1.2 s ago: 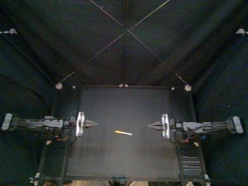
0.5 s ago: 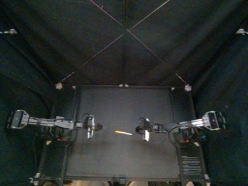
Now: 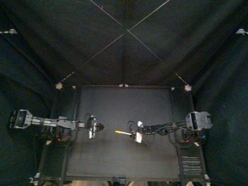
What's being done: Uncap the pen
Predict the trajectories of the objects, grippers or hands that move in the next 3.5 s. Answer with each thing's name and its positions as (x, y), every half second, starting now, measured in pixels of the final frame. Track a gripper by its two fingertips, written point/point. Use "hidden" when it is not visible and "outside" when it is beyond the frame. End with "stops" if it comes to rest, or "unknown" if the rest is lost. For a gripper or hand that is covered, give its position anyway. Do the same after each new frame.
white pen with orange cap: (124, 133) (124, 133) (124, 132) (120, 132) (116, 127) stops
robot's left gripper: (106, 126)/(105, 130) (106, 124)/(105, 133) (107, 124)/(106, 133) (111, 122)/(110, 131) (112, 122)/(112, 131) (112, 122)/(112, 131) (111, 122)/(111, 129) (110, 123)/(110, 128)
robot's right gripper: (131, 139)/(132, 132) (132, 138)/(133, 131) (131, 138)/(132, 134) (128, 136)/(128, 133) (124, 131)/(124, 128) stops

